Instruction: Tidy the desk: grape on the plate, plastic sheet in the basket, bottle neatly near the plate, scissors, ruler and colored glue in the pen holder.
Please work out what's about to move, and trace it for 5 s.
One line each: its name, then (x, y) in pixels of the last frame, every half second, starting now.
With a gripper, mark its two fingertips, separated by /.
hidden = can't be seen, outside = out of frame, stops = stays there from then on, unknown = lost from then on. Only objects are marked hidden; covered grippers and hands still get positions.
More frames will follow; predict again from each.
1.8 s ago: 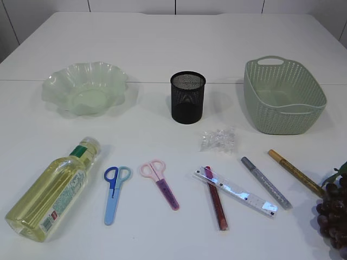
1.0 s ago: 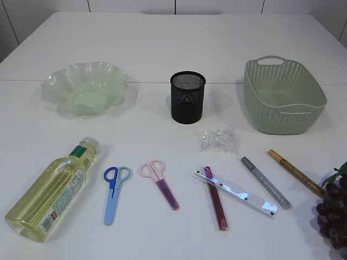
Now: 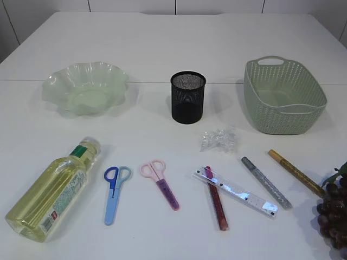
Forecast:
robot's right gripper: outside outside outside outside outside (343, 204)/outside (339, 189)/outside (335, 195)/outside (323, 207)/outside (330, 214)/outside (328, 218)/outside

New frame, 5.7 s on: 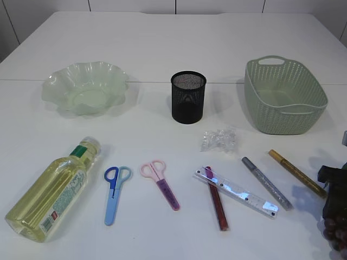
bunch of dark red grapes: (339, 218) (339, 220) (341, 223) hidden hidden hidden (346, 181) (338, 145) (312, 108) (298, 90) (278, 87)
robot's left gripper: outside outside outside outside outside outside outside outside outside/(3, 191) (24, 162)/(32, 176) (59, 136)/(62, 146)
robot's right gripper: (329, 217)/outside (337, 220)/outside (343, 227)/outside outside outside outside outside (346, 119)/outside (311, 82)/(320, 89) (297, 56)/(304, 65) (272, 57)/(279, 65)

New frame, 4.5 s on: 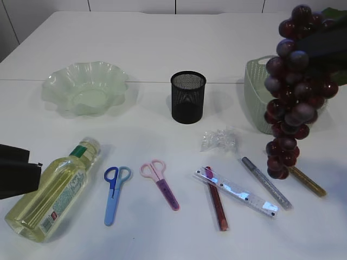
bunch of dark red grapes: (297, 89) (276, 87) (230, 82) (226, 82) (226, 83) (224, 79) (225, 76) (227, 77) (227, 71) (227, 69) (225, 76)
robot's left gripper: (25, 162)/(33, 176) (62, 136)/(65, 147) (149, 151)/(159, 171) (187, 132)/(203, 150) (210, 127)/(229, 144) (214, 114)/(235, 129) (229, 112)/(251, 128) (238, 114)/(250, 123) (245, 118)/(248, 121) (236, 107)/(238, 109) (234, 102)/(237, 103)
robot's right gripper: (297, 55)/(303, 64) (270, 58)/(277, 65) (226, 49)/(234, 58) (222, 49)/(229, 58) (222, 49)/(229, 57) (221, 46)/(228, 55) (221, 42)/(228, 51) (220, 42)/(228, 51) (220, 38)/(228, 49) (217, 32)/(232, 50) (216, 27)/(234, 49)

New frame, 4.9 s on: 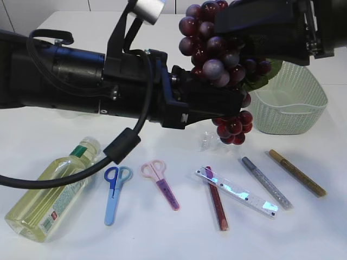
bunch of dark red grapes: (227, 66) (220, 104) (214, 107) (204, 104) (167, 100) (141, 105) (103, 83) (67, 52) (67, 44) (79, 56) (84, 71)
robot's left gripper: (234, 102)/(237, 103) (233, 98)/(235, 99) (222, 100)/(225, 102) (209, 103)/(211, 104) (169, 90)/(172, 91) (142, 96)/(144, 97) (93, 78)/(96, 78) (52, 31)/(55, 32) (58, 25)/(60, 25) (75, 43)/(77, 43) (77, 52)/(82, 53)
robot's right gripper: (218, 29)/(233, 48) (216, 32)/(238, 54) (219, 30)/(241, 51) (222, 29)/(245, 48) (239, 51)/(265, 59) (251, 68)/(279, 71) (262, 78)/(291, 80) (265, 85)/(294, 87) (268, 85)/(298, 85) (271, 80)/(301, 79) (272, 80)/(302, 79)

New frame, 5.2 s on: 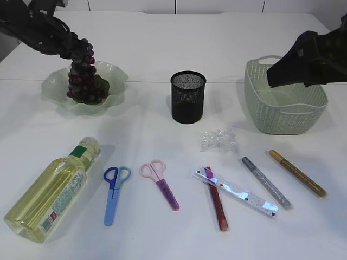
bunch of dark red grapes: (85, 76) (102, 92) (100, 89) stops
robot's left gripper: (71, 49)/(82, 51) (64, 49)/(77, 52) (54, 31)/(67, 32) (27, 11)/(43, 11) outside outside outside outside stops
robot's right gripper: (272, 80)/(302, 79) (272, 80)/(302, 79) (272, 82)/(302, 82) (261, 114)/(290, 113) (257, 107)/(285, 105) (250, 117)/(277, 114) (231, 128)/(256, 123) (219, 127)/(242, 123) (213, 136)/(235, 131) (214, 141)/(235, 136) (211, 138)/(232, 135)

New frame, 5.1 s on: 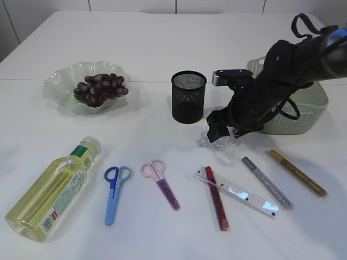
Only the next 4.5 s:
crumpled clear plastic sheet: (219, 142) (218, 143) (216, 143) (214, 144) (219, 140) (232, 110) (265, 75) (289, 76) (290, 93) (290, 110)
robot's right gripper: (210, 138)/(232, 134) (211, 141)/(232, 137) (213, 142)/(231, 139) (221, 140)/(223, 140) (225, 144)/(226, 144) (235, 109)/(236, 109) (280, 62)/(281, 62) (302, 69)/(303, 69) (291, 72)/(318, 71) (294, 64)/(322, 64)

